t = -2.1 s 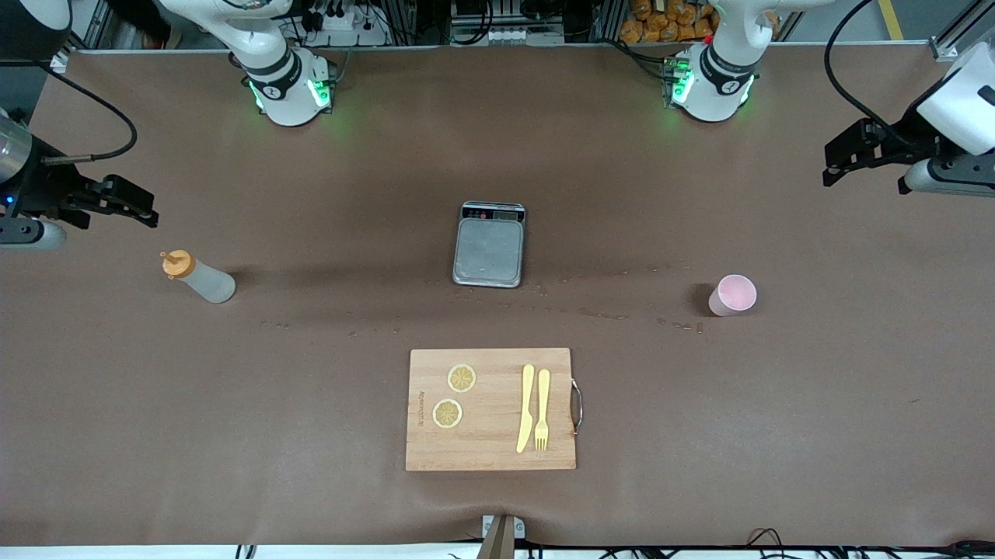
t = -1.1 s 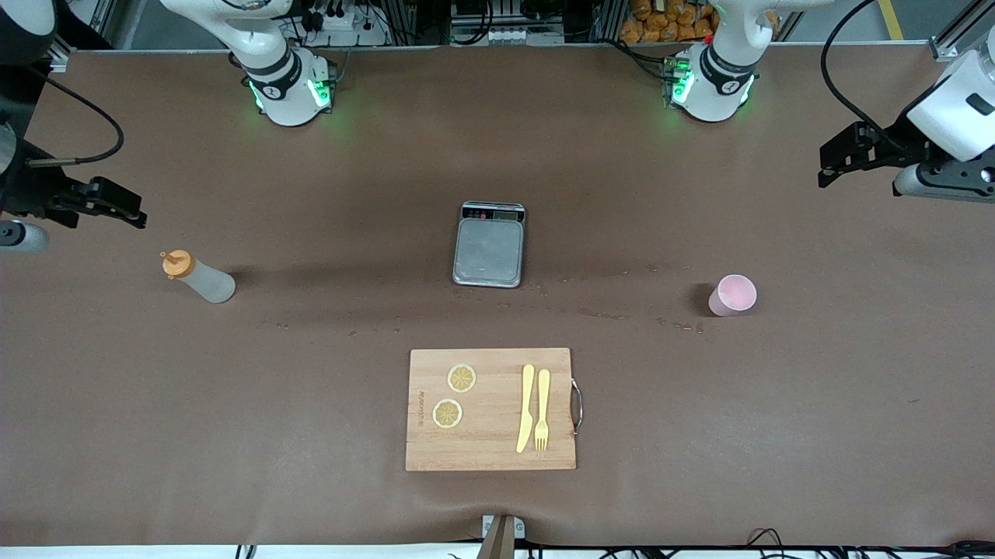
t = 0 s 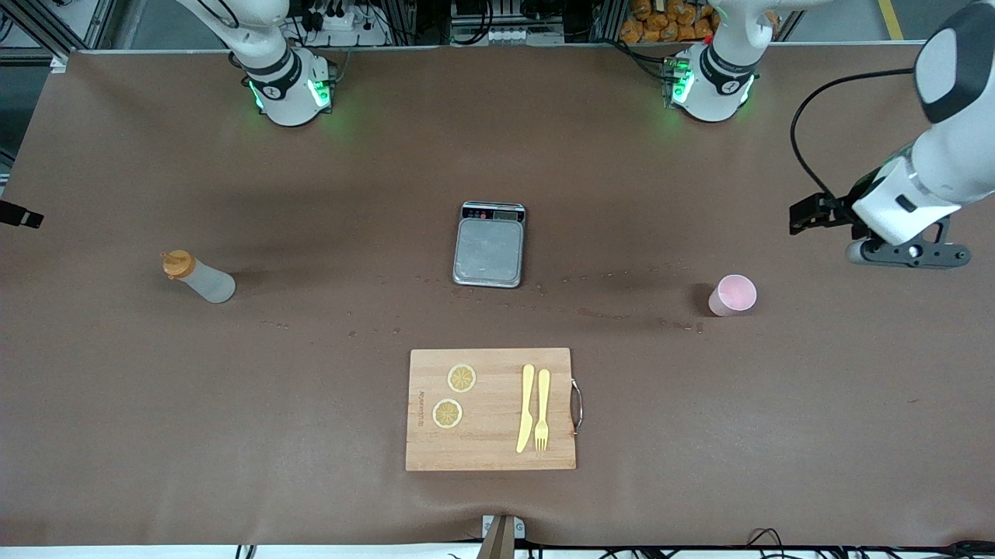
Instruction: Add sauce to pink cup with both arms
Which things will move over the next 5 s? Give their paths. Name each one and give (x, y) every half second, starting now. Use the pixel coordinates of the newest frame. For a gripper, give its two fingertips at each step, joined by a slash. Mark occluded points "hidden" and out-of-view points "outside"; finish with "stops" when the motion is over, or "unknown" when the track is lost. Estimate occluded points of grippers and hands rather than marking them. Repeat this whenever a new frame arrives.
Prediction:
pink cup: (732, 295) (732, 295) (732, 295) (732, 295) (732, 295) (732, 295) (731, 295) (726, 295) (716, 297) (670, 289) (589, 267)
robot's left gripper: (793, 230)/(850, 234) (769, 259)/(820, 262) (754, 279)/(801, 281) (747, 286)/(791, 287) (738, 287)/(780, 293) (734, 292)/(775, 298) (730, 292)/(751, 296) (740, 298)/(741, 299) (747, 305)/(749, 306) (684, 291)/(686, 292) (604, 267)/(605, 267)
robot's right gripper: outside/(38, 221) outside/(30, 221) (3, 193)/(32, 227) (36, 195)/(41, 237) (94, 221)/(90, 262) (138, 243)/(133, 283) (161, 254)/(158, 293) (189, 267)/(187, 307) (193, 269)/(192, 307) (203, 265)/(202, 302) (208, 267)/(208, 292)

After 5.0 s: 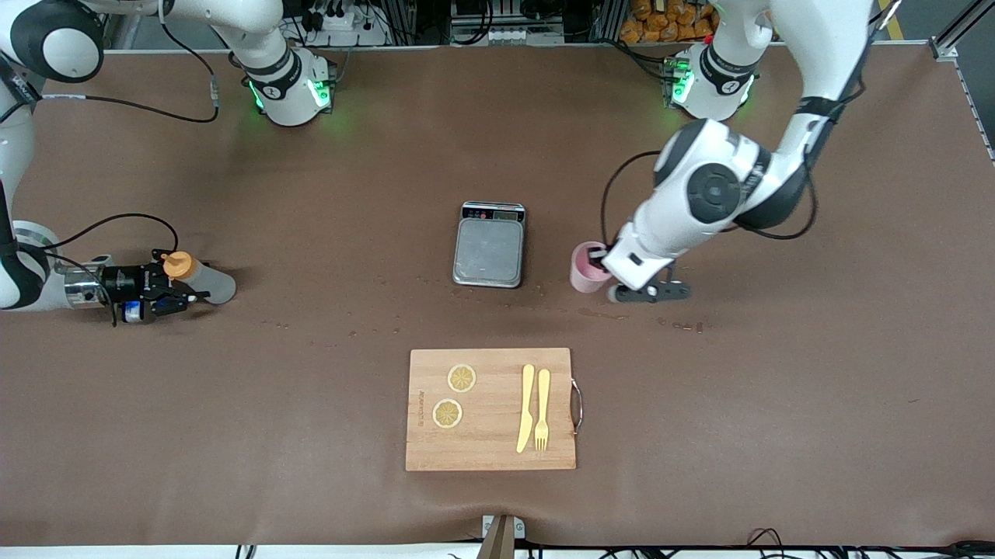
pink cup: (589, 267) (501, 241) (492, 244) (482, 246) stops
sauce bottle with orange cap: (201, 278) (200, 280) (196, 290) (192, 299) (192, 307) (203, 312) (232, 312) (271, 310) (306, 303) (339, 286) (369, 264)
robot's left gripper: (604, 267)/(605, 267) (515, 238)/(516, 237) (489, 241)/(490, 241) (489, 244)/(490, 244) (479, 248)/(504, 243) (496, 239)/(542, 236) (579, 246)/(630, 249) (660, 241)/(716, 247) (775, 213)/(835, 225) (788, 187)/(851, 196) (805, 177)/(872, 185)
robot's right gripper: (208, 267)/(208, 292) (208, 272)/(208, 289) (206, 279)/(207, 296) (198, 292)/(199, 310) (200, 299)/(201, 318) (207, 302)/(208, 322) (232, 307)/(235, 327) (270, 303)/(272, 324) (304, 293)/(304, 314) (328, 276)/(326, 296) (355, 247)/(351, 267)

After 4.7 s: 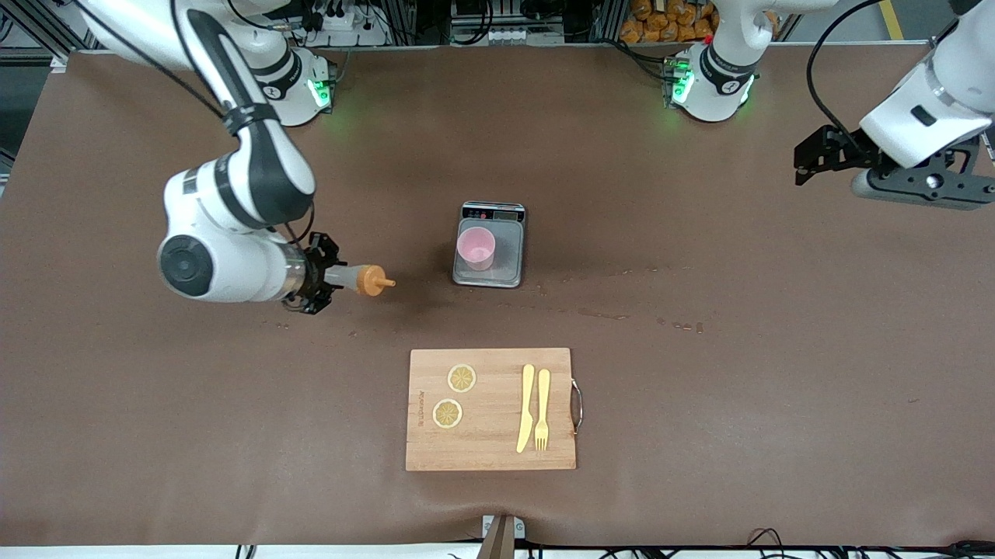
sauce bottle with orange cap: (351, 278) (380, 255) (393, 236) (408, 232) hidden hidden hidden (347, 242) (292, 245) (241, 250) (194, 257)
robot's right gripper: (341, 265)/(338, 285) (364, 239)/(360, 259) (376, 217)/(370, 238) (381, 212)/(375, 233) (386, 217)/(380, 237) (389, 216)/(384, 234) (380, 224)/(376, 241) (330, 227)/(328, 246) (277, 233)/(278, 253) (222, 243)/(226, 262) (189, 247)/(195, 266)

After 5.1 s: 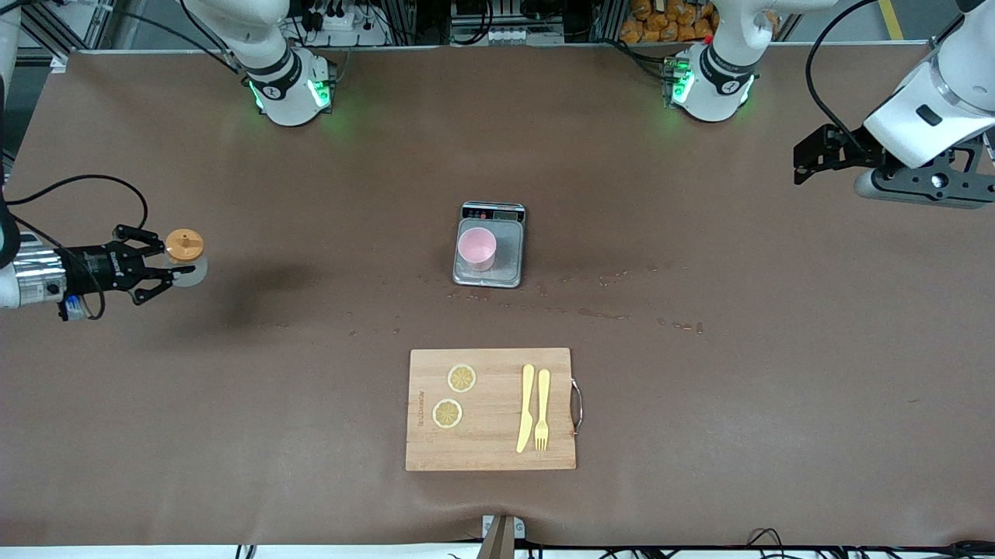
sauce bottle with orange cap: (187, 258) (199, 267) (207, 271) stops
robot's right gripper: (187, 249)/(193, 267) (201, 260)/(205, 278) (212, 262)/(214, 279) (214, 262)/(216, 287) (198, 263)/(200, 301) (148, 250)/(147, 289) (128, 255)/(139, 293) (132, 258)/(153, 294) (167, 243)/(206, 272) (155, 228)/(202, 251) (86, 208)/(134, 226)

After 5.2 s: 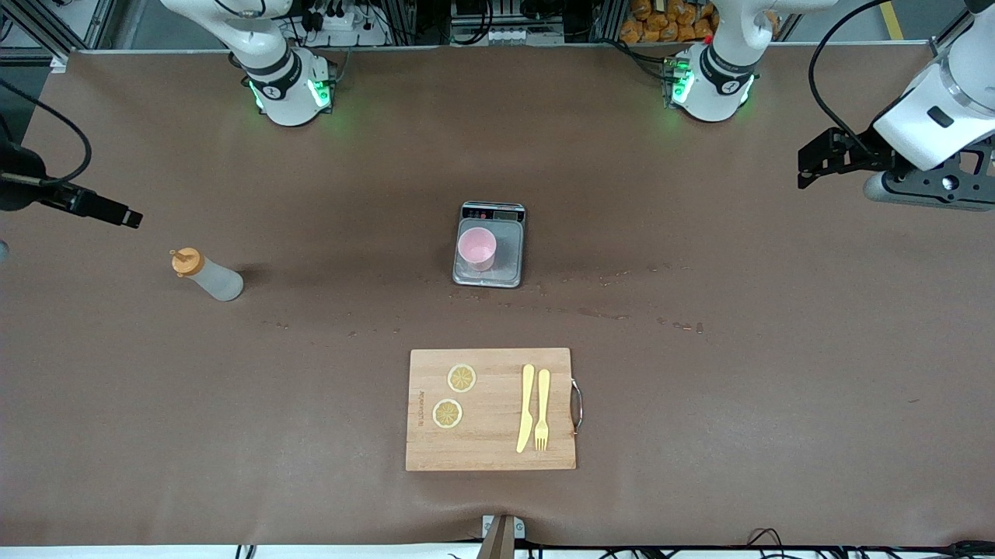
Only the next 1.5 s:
robot's right gripper: (88, 204)/(138, 221) (66, 217)/(121, 228) stops

